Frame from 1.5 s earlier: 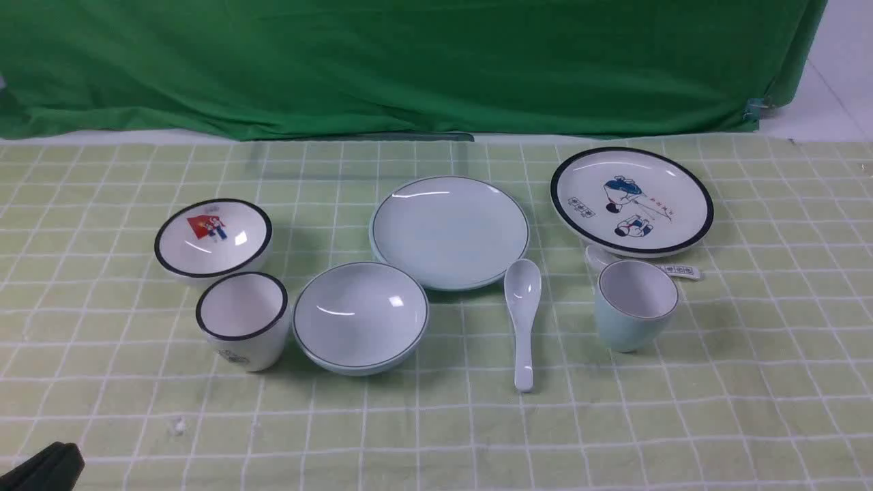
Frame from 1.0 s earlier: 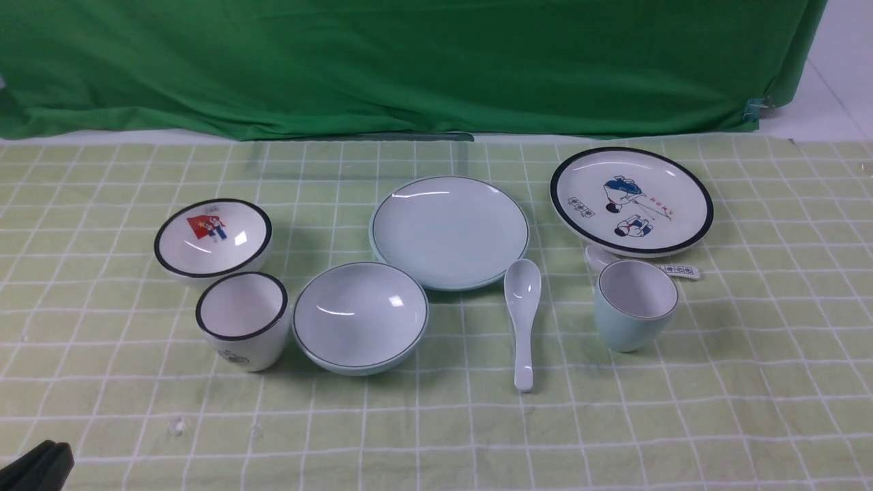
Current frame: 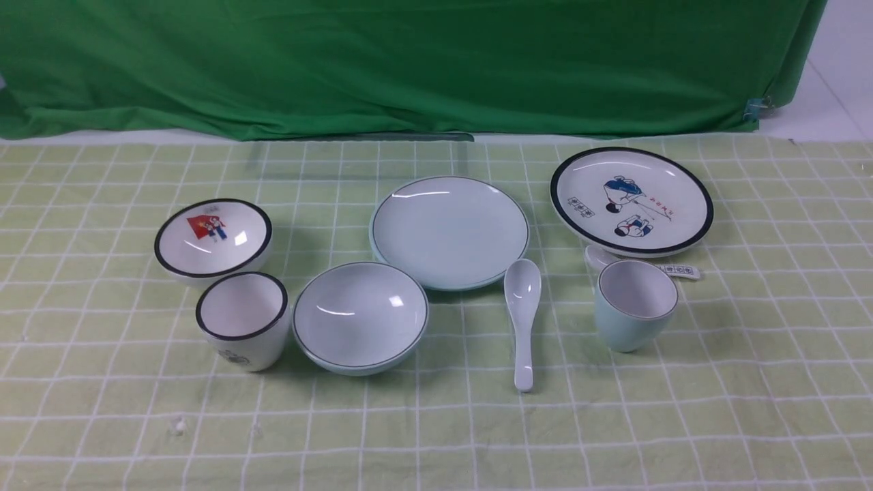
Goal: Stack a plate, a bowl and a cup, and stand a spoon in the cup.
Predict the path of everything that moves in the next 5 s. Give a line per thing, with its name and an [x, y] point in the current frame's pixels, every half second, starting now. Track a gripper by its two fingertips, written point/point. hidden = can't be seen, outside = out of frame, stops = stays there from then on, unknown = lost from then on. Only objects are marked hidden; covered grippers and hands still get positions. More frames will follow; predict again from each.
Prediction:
pale blue bowl: [360, 318] [360, 318] [360, 318] [360, 318] [396, 273] [432, 228] [447, 218] [455, 214] stops
pale blue cup: [636, 306] [636, 306] [636, 306] [636, 306] [636, 306] [636, 306] [636, 306] [636, 306] [609, 289] [521, 230] [469, 196]
robot's left gripper: outside outside [67, 90]/[67, 90] [301, 228]/[317, 234] [328, 293]/[359, 313] [382, 205]/[383, 206] [408, 190]/[413, 192] [357, 67]/[394, 84] outside [69, 353]/[80, 356] [73, 321]/[84, 324]
robot's right gripper: outside outside outside [749, 372]/[751, 371] [697, 388]/[700, 385] [693, 383]/[698, 378] [654, 410]/[683, 389] [664, 271]/[709, 261] [646, 308]/[653, 306] [507, 185]/[513, 183] [472, 201]/[492, 193]

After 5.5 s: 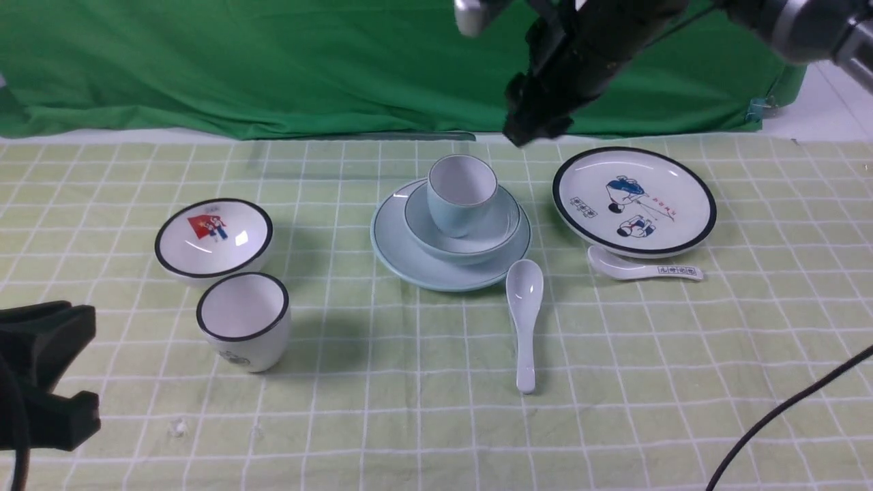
plain white spoon: [524, 322] [524, 322] hidden hidden [443, 104] [442, 141] [438, 169] stops
robot's right gripper: [506, 146]/[528, 122] [559, 386]/[540, 354] [529, 358]/[510, 326] [493, 348]/[478, 320] [447, 217]/[451, 210] [426, 126]/[436, 120] [434, 48]/[444, 39] outside outside [782, 459]/[784, 458] outside

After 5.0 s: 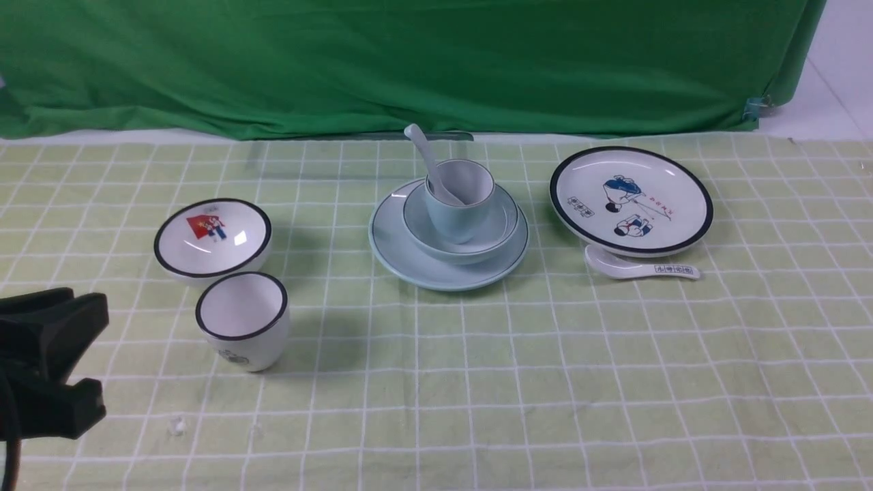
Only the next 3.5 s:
robot's left gripper: [74, 304]/[96, 308] [73, 303]/[97, 307] [66, 301]/[92, 305] outside [31, 448]/[31, 448] stops

